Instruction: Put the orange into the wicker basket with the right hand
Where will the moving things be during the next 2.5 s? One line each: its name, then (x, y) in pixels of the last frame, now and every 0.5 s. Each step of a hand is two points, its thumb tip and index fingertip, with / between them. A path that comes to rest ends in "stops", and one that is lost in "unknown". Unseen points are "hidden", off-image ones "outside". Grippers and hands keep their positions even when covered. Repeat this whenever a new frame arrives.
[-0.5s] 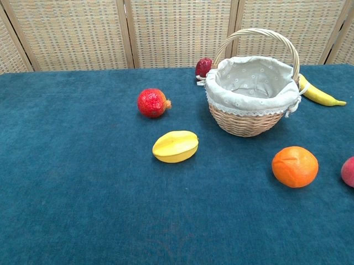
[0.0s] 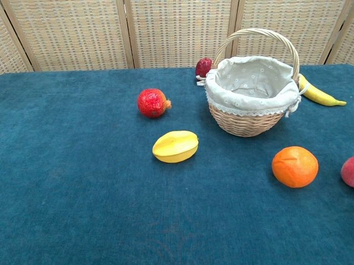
orange: (295, 167) (295, 167) (298, 167) (276, 115) (256, 57) hidden
right robot hand: outside (290, 190)/(228, 134) (308, 190)/(262, 161) (279, 139)/(250, 112) (252, 81)/(224, 41) (248, 79)/(214, 25)

